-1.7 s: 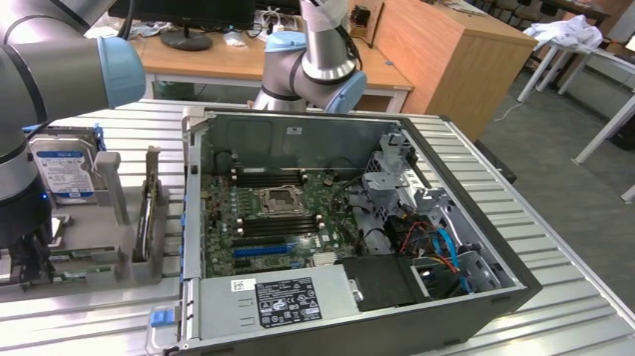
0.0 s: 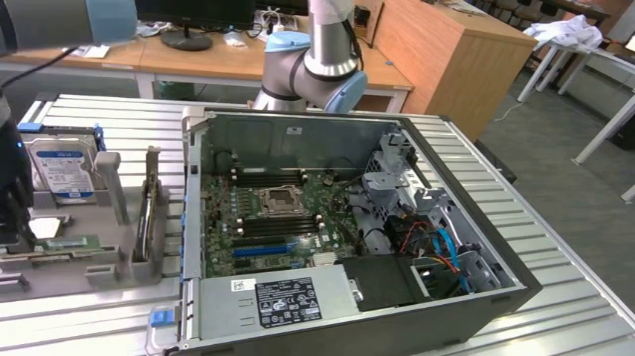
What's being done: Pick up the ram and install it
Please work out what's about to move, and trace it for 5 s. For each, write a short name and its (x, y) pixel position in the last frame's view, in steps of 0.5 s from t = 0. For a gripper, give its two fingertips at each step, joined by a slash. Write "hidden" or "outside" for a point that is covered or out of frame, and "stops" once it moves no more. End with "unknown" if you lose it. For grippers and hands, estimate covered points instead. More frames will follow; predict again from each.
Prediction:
green RAM stick: (33, 246) (28, 233) (22, 219) (17, 206) (16, 194) (34, 189) (52, 184) (69, 179) (85, 177) (108, 176) (131, 176)
black robot gripper: (19, 250)/(21, 245) (14, 237)/(16, 231) (9, 223)/(11, 218) (4, 210)/(6, 204) (4, 198)/(6, 192) (22, 192)/(23, 187) (39, 187)/(41, 181) (57, 182)/(59, 176) (73, 180)/(75, 174) (97, 180)/(99, 174) (121, 179)/(122, 173)

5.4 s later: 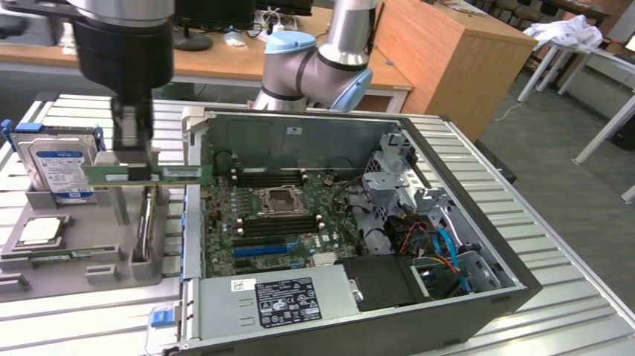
green RAM stick: (148, 175) (173, 175) (194, 175) (212, 174) (229, 174) (244, 174) (257, 174) (269, 174) (279, 174) (285, 173) (292, 172)
black robot gripper: (139, 179)/(140, 173) (164, 179)/(165, 173) (186, 179)/(187, 173) (205, 178)/(206, 172) (223, 177)/(224, 172) (239, 177)/(240, 172) (253, 177)/(254, 172) (265, 177)/(266, 172) (275, 177)/(276, 172) (282, 176)/(283, 171) (289, 175)/(289, 170)

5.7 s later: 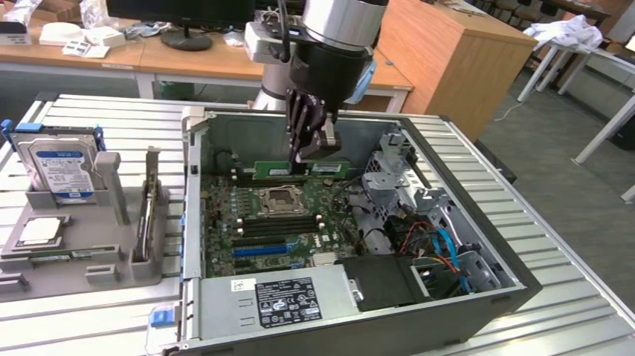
green RAM stick: (302, 170) (298, 162) (296, 155) (295, 149) (295, 149) (295, 149) (294, 152) (293, 156) (292, 161) (291, 166) (290, 171)
black robot gripper: (298, 173)/(298, 168) (294, 165)/(294, 160) (292, 158)/(292, 153) (291, 152)/(291, 147) (291, 152)/(291, 147) (291, 152)/(291, 147) (290, 155)/(290, 150) (290, 158)/(290, 154) (289, 163)/(289, 159) (288, 168)/(288, 164) (287, 173)/(287, 169)

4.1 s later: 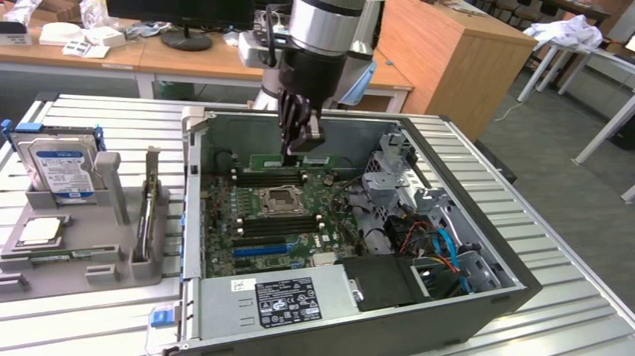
green RAM stick: (292, 162) (291, 167) (290, 172) (289, 176) (288, 180) (287, 185) (287, 189) (286, 195) (285, 201) (285, 207) (284, 210)
black robot gripper: (289, 164)/(289, 160) (288, 169)/(288, 165) (287, 174)/(287, 170) (286, 178)/(286, 174) (285, 182)/(285, 178) (284, 187)/(284, 183) (284, 191)/(284, 187) (283, 197)/(283, 193) (282, 203)/(282, 199) (282, 209)/(282, 205) (281, 212)/(281, 208)

